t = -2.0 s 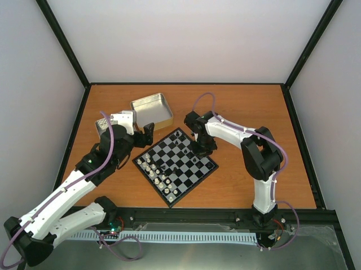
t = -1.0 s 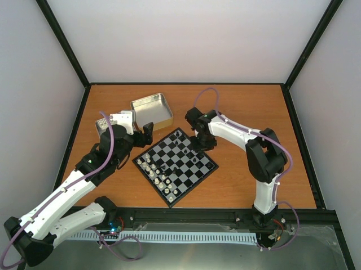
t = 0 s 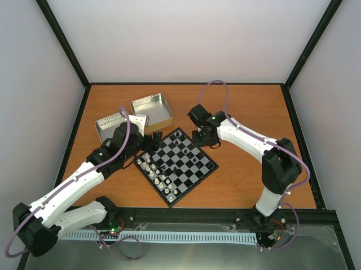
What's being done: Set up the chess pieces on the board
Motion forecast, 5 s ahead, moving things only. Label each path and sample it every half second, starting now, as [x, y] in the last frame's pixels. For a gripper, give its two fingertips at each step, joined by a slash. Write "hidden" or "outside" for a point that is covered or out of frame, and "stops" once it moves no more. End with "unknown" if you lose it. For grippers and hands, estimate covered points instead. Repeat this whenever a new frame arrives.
black chess piece: [174, 170] [174, 170] hidden hidden hidden hidden hidden [186, 141] [184, 140] [182, 140] [180, 139]
robot's left gripper: [140, 132]/[157, 129] [121, 128]/[137, 120] [105, 127]/[119, 116] [106, 127]/[121, 116] [109, 127]/[123, 117] [117, 127]/[132, 117] [157, 129]/[171, 123] [178, 138]/[184, 134] [182, 142]/[185, 140] [182, 140]/[182, 140] [173, 135]/[174, 135]
robot's right gripper: [198, 143]/[205, 142] [174, 163]/[182, 161] [171, 167]/[179, 164] [175, 170]/[183, 168] [176, 171]/[180, 170] [183, 169]/[186, 168] [188, 145]/[191, 143] [187, 142]/[191, 140] [184, 145]/[188, 142] [181, 147]/[192, 139] [193, 144]/[208, 139]

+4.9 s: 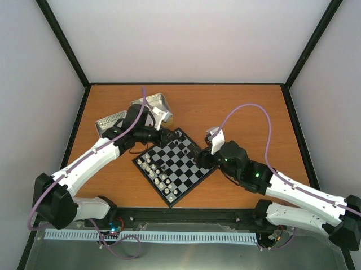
black chess piece: [180, 139] hidden hidden hidden hidden hidden hidden [204, 161] stops
robot's left gripper: [174, 135]/[175, 135] [178, 136]/[178, 136] [182, 137]/[183, 137] [192, 143]/[192, 143] [192, 145]/[193, 145] [194, 144]/[194, 144] [202, 150]/[202, 150] [201, 156]/[202, 156] [202, 156]/[203, 157] [202, 155]/[204, 156] [181, 141]/[189, 143]
robot's right gripper: [191, 145]/[206, 139] [206, 143]/[220, 145] [210, 145]/[224, 148] [211, 146]/[226, 150] [211, 147]/[226, 151] [213, 146]/[228, 150] [226, 145]/[240, 153] [233, 147]/[246, 156] [233, 148]/[246, 156] [232, 148]/[245, 156] [223, 148]/[237, 155]

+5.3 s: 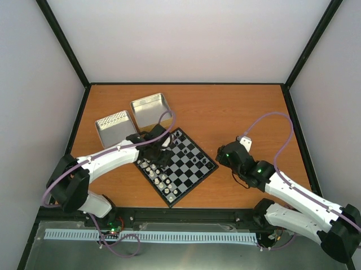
black chess pawn: [163, 167] [163, 167] [163, 167] [163, 167] [163, 167] [163, 167] [163, 167] hidden hidden [204, 169] [204, 169]
robot's left gripper: [158, 157]/[167, 157] [152, 158]/[157, 158] [152, 159]/[155, 159] [152, 159]/[155, 159] [152, 160]/[155, 160] [153, 160]/[154, 160] [163, 151]/[164, 151] [188, 160]/[188, 160] [201, 164]/[203, 165] [202, 165]/[204, 165] [202, 166]/[206, 166]
robot's right gripper: [220, 148]/[234, 154] [219, 148]/[233, 154] [219, 149]/[233, 155] [219, 149]/[233, 155] [219, 149]/[233, 155] [219, 149]/[233, 155] [219, 148]/[233, 154] [225, 147]/[239, 154] [236, 148]/[249, 157] stops

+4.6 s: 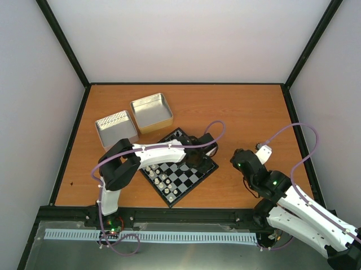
tall black chess piece: hidden [164, 137] hidden hidden hidden hidden hidden [180, 124] [180, 126] stops
robot's left gripper: [202, 165]/[204, 166] [203, 164]/[207, 165] [166, 136]/[176, 135] [144, 138]/[153, 135] [143, 136]/[149, 134] [145, 135]/[147, 134] [157, 125]/[159, 124] [177, 124]/[179, 124] [178, 126]/[180, 127] [178, 130]/[179, 131] [173, 127]/[180, 130]
robot's right gripper: [238, 149]/[251, 159] [238, 150]/[250, 159] [236, 149]/[248, 158] [232, 149]/[245, 158] [232, 149]/[245, 158] [232, 149]/[245, 157] [212, 146]/[226, 150] [193, 121]/[206, 123] [178, 123]/[186, 124] [177, 126]/[180, 128] [182, 124]/[183, 126]

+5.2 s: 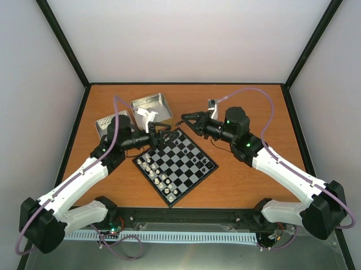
tall black chess piece: [179, 123] [178, 120] [177, 116] [176, 116] [175, 117] [177, 136] hidden hidden hidden hidden hidden
robot's left gripper: [170, 128]/[177, 128] [170, 117]/[169, 112] [174, 116]/[172, 111] [172, 115]/[171, 114] [167, 117]/[168, 116] [173, 135]/[175, 135] [188, 139]/[190, 139] [187, 143]/[189, 143] [187, 142]/[189, 142] stops
robot's right gripper: [182, 116]/[184, 118] [180, 108]/[181, 110] [178, 110]/[179, 111] [178, 111]/[178, 112] [189, 114]/[196, 120] [214, 132]/[227, 139] [227, 137]/[240, 144] [229, 141]/[242, 147] stops

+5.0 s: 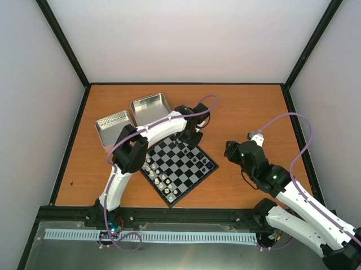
black chess piece: [152, 150] [152, 150] [152, 150] [152, 150] [152, 150] [152, 150] [152, 150] hidden hidden [166, 125] [170, 121]
robot's left gripper: [184, 141]/[190, 142] [184, 140]/[191, 141] [186, 142]/[188, 142] [191, 147]/[193, 147] [190, 146]/[196, 148] [167, 124]/[180, 122] [145, 142]/[154, 141] [147, 148]/[153, 148] [150, 146]/[154, 145] [158, 121]/[160, 119] [166, 114]/[165, 111]
robot's right gripper: [229, 141]/[242, 148] [228, 142]/[241, 148] [228, 142]/[241, 148] [228, 142]/[241, 148] [228, 142]/[241, 148] [225, 144]/[239, 150] [220, 144]/[234, 149] [219, 144]/[233, 149] [215, 144]/[228, 148] [187, 140]/[198, 139] [173, 126]/[181, 125]

